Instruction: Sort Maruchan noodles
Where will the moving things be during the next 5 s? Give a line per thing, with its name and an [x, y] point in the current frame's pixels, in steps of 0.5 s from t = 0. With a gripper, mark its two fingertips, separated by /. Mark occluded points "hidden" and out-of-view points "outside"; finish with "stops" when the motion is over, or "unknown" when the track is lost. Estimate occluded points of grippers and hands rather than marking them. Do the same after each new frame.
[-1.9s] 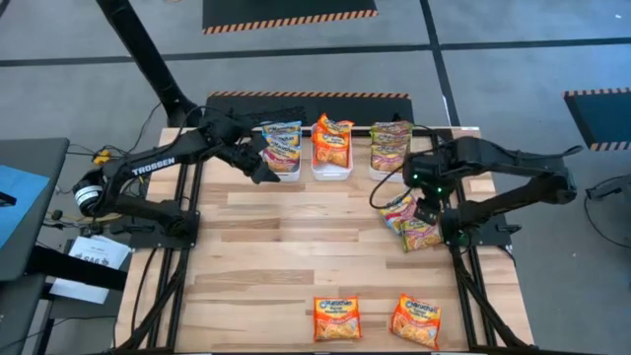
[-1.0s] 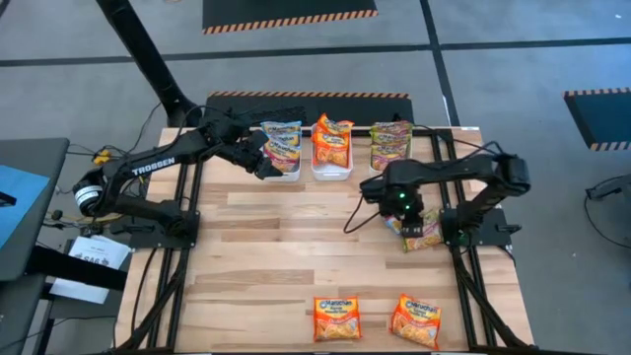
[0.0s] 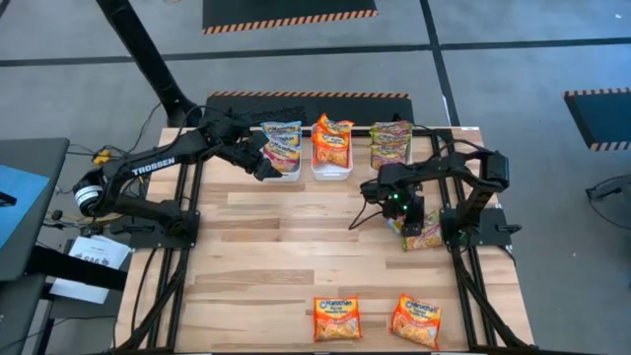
olive-green noodle packet: [422, 232] [422, 229] [421, 227] [418, 218] [404, 184] [389, 150] [391, 148] [393, 154] stops
robot's right gripper: [424, 228]/[424, 216] [423, 226]/[425, 220] [431, 222]/[431, 222] [418, 217]/[418, 216] [405, 189]/[405, 188] [402, 139]/[402, 139] [401, 135]/[401, 134] [400, 146]/[400, 146] [396, 153]/[396, 153] [395, 155]/[395, 153] [392, 153]/[395, 146]

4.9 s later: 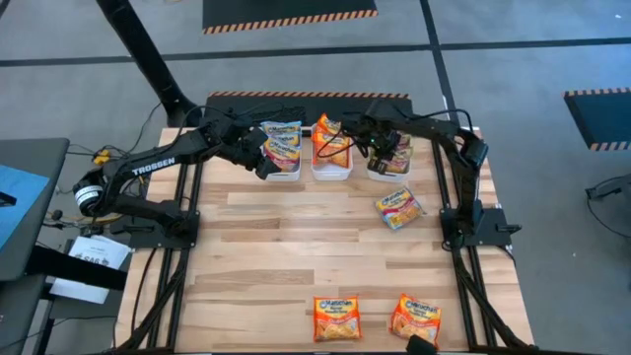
robot's right gripper: [393, 156]/[396, 149] [376, 158]/[380, 152] [376, 162]/[380, 157] [378, 166]/[383, 161] [371, 164]/[376, 159] [377, 163]/[381, 157] [383, 175]/[388, 169] [403, 191]/[410, 188] [408, 204]/[418, 200] [408, 204]/[421, 202] [411, 206]/[424, 206]

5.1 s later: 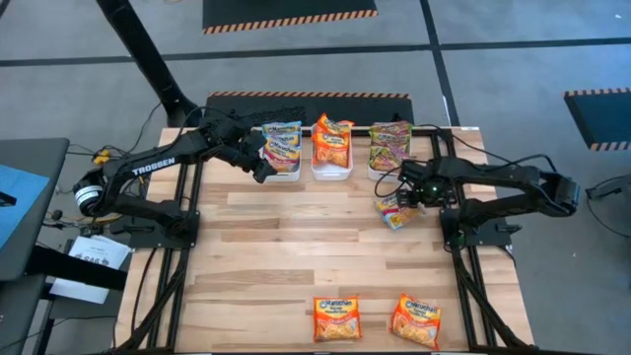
blue noodle packet: [398, 209] [386, 212] [374, 214] [367, 214] [361, 213] [349, 210] [331, 185] [329, 160] [329, 145] stops
robot's left gripper: [273, 167]/[277, 171] [273, 167]/[277, 171] [273, 167]/[277, 171] [273, 167]/[277, 171] [273, 167]/[277, 171] [273, 167]/[277, 171] [274, 167]/[278, 171] [281, 158]/[287, 160] [294, 145]/[298, 148] [299, 142]/[303, 146] [312, 142]/[316, 145]
robot's right gripper: [411, 207]/[425, 207] [405, 212]/[418, 213] [390, 217]/[403, 219] [384, 217]/[388, 218] [379, 215]/[379, 215] [365, 214]/[365, 214] [348, 187]/[348, 187] [347, 161]/[347, 161] [349, 144]/[349, 144] stops

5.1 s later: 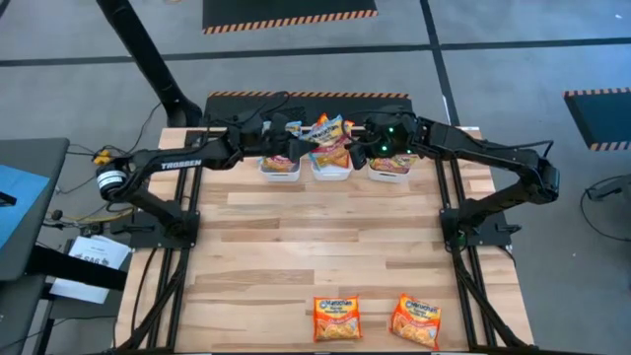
blue noodle packet: [326, 143] [327, 142] [318, 144] [294, 149] [280, 153] [284, 155] [283, 156] [282, 158] [282, 164] stops
robot's left gripper: [314, 141]/[318, 144] [316, 141]/[318, 142] [314, 141]/[314, 141] [279, 144]/[279, 145] [272, 145]/[272, 145] [278, 150]/[279, 151] [274, 153]/[275, 154] [272, 157]/[274, 159] [272, 161]/[277, 166] [273, 145]/[279, 149] [286, 149]/[291, 154]
robot's right gripper: [344, 147]/[344, 147] [343, 149]/[344, 148] [346, 142]/[352, 137] [368, 120]/[374, 114] stops

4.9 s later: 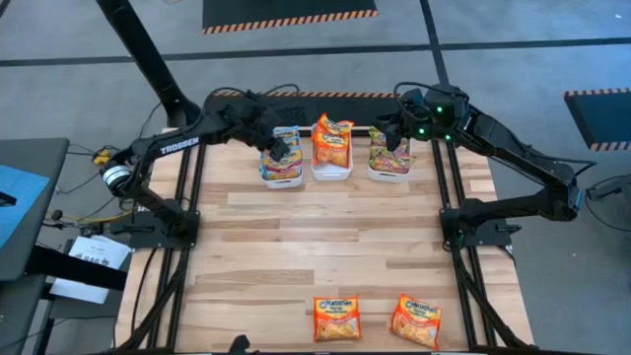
robot's left gripper: [284, 146]/[290, 150] [289, 158]/[295, 162] [291, 153]/[296, 158] [293, 189]/[297, 197] [283, 191]/[287, 199] [282, 177]/[287, 184] [286, 179]/[291, 186] [287, 180]/[291, 188] [278, 190]/[280, 199] [277, 210]/[277, 222] [276, 215]/[276, 227]
robot's right gripper: [371, 122]/[377, 117] [371, 122]/[377, 116] [371, 123]/[377, 117] [372, 127]/[379, 121] [372, 127]/[378, 120] [372, 128]/[378, 122] [372, 130]/[378, 123] [369, 156]/[375, 146] [371, 212]/[377, 203] [357, 268]/[363, 254] [345, 300]/[348, 285]

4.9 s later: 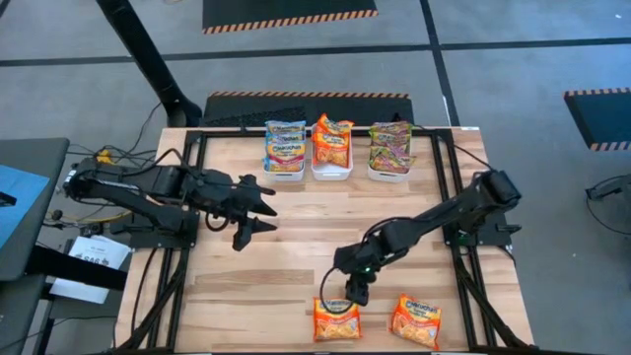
orange noodle packet: [337, 319] [337, 319] [338, 317] [335, 309] [334, 264] [333, 199] [329, 146] [330, 148] [329, 152] stops
robot's left gripper: [277, 215]/[276, 227] [275, 216]/[275, 228] [275, 215]/[275, 227] [275, 215]/[275, 227] [272, 210]/[273, 222] [271, 199]/[274, 211] [271, 183]/[275, 194] [267, 166]/[273, 176] [266, 161]/[272, 170] [263, 155]/[270, 163] [260, 155]/[267, 164]
robot's right gripper: [346, 296]/[349, 282] [344, 307]/[346, 293] [346, 309]/[349, 300] [344, 300]/[344, 299] [344, 256]/[344, 256] [341, 194]/[341, 194] [341, 139]/[341, 139] [339, 132]/[339, 132] [335, 145]/[335, 145] [339, 150]/[339, 148] [338, 153]/[341, 147]

